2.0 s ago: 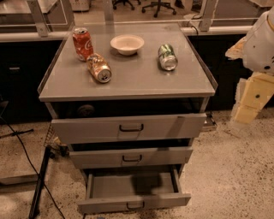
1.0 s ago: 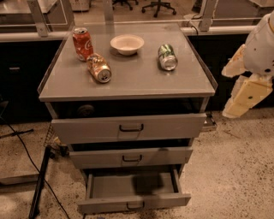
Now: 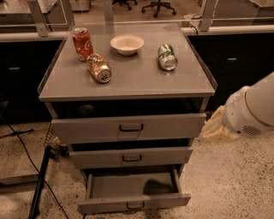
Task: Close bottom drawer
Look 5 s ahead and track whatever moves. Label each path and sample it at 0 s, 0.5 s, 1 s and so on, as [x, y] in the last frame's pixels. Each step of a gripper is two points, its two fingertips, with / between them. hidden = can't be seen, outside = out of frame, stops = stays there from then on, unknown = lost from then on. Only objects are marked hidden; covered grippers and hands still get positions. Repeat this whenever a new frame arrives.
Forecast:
robot gripper with yellow fingers: [202, 132]/[203, 136] [196, 146]/[197, 151] [191, 163]/[192, 167] [188, 181]/[188, 184] [184, 190]/[185, 193] [181, 196]/[181, 199] [177, 208]/[178, 211] [175, 213]/[176, 215] [173, 217]/[174, 217] [170, 217]/[170, 217] [167, 215]/[168, 217]

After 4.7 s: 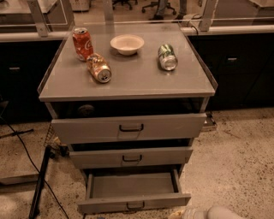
grey drawer with black handle: [134, 190] [134, 190] [134, 190] [134, 190] [134, 190] [134, 190] [134, 189] [133, 186] [133, 182] [133, 177] [133, 174]
robot gripper with yellow fingers: [169, 216]/[169, 217] [167, 214]/[167, 217] [165, 211]/[165, 215] [164, 210]/[164, 213] [163, 209]/[163, 213] [161, 206]/[160, 209] [158, 203]/[158, 206] [156, 199]/[155, 202] [153, 194]/[152, 198] [152, 188]/[151, 191] [152, 184]/[151, 187]

